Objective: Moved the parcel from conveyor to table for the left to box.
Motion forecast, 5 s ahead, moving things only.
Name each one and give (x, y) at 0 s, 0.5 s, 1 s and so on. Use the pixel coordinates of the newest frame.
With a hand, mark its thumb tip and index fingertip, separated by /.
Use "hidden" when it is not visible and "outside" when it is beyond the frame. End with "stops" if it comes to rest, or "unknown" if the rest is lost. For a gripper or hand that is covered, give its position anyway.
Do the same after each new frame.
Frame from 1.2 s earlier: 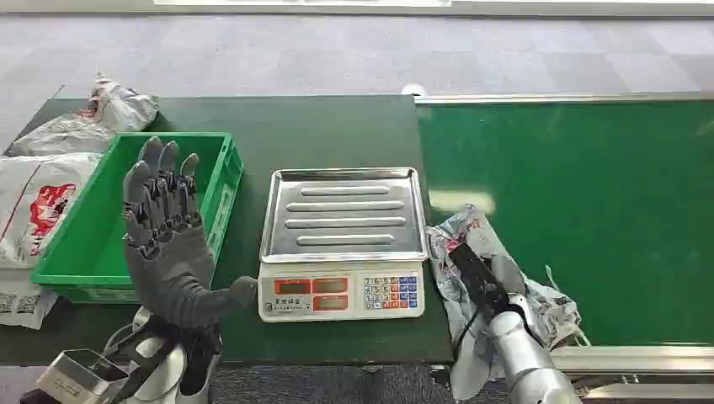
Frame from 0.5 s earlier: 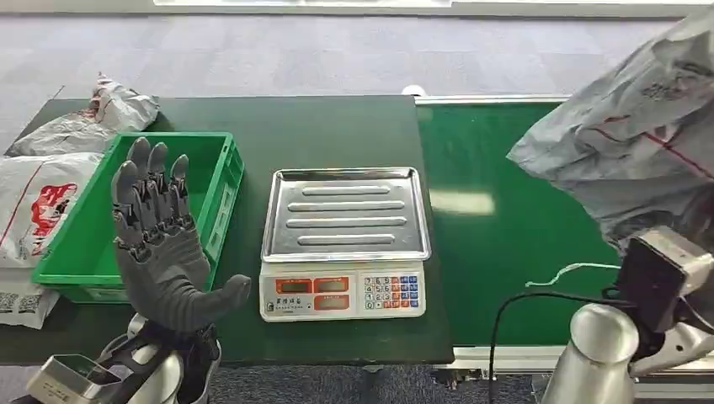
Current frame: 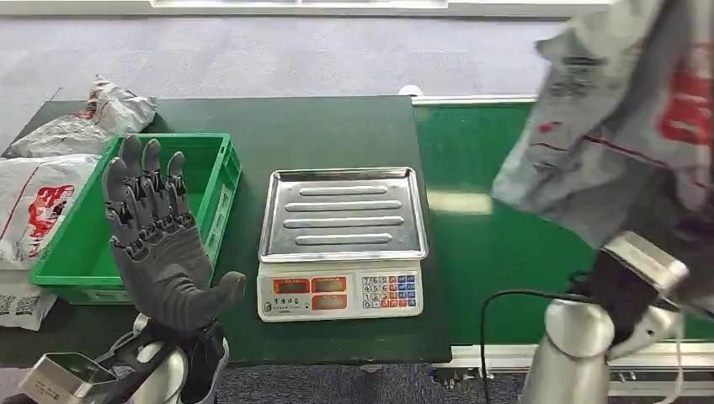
grey plastic parcel with red print: (628, 125) (514, 146) (401, 168) (329, 191) (329, 227) (331, 244) (331, 244) (331, 244) (331, 238) (331, 228) (330, 218)
left robot hand: (239, 277)/(178, 155) (248, 276)/(190, 155) (258, 275)/(202, 154) (266, 271)/(213, 156) (273, 271)/(220, 158) (283, 261)/(222, 157) (296, 244)/(228, 153) (316, 236)/(265, 159) (332, 227)/(339, 191) (329, 218)/(328, 187) (326, 209)/(318, 183)
right robot hand: (652, 171)/(694, 151) (523, 163)/(555, 129) (395, 154)/(417, 107) (326, 149)/(353, 92) (345, 158)/(379, 109) (397, 145)/(453, 86) (494, 129)/(579, 66) (637, 162)/(712, 182) (632, 149)/(712, 195) (620, 143)/(712, 183) (607, 136)/(712, 171)

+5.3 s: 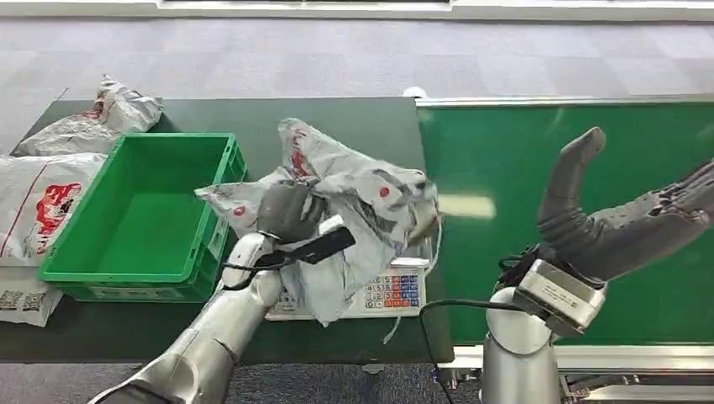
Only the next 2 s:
grey plastic parcel with red print: (330, 212) (223, 159) (122, 187) (92, 209) (92, 215)
left robot hand: (325, 204)/(311, 181) (212, 155)/(188, 142) (128, 175)/(100, 159) (78, 185)/(33, 157) (59, 150)/(6, 163)
right robot hand: (599, 132)/(712, 164) (593, 136)/(712, 159) (589, 136)/(712, 154) (580, 133)/(712, 138) (578, 134)/(712, 136)

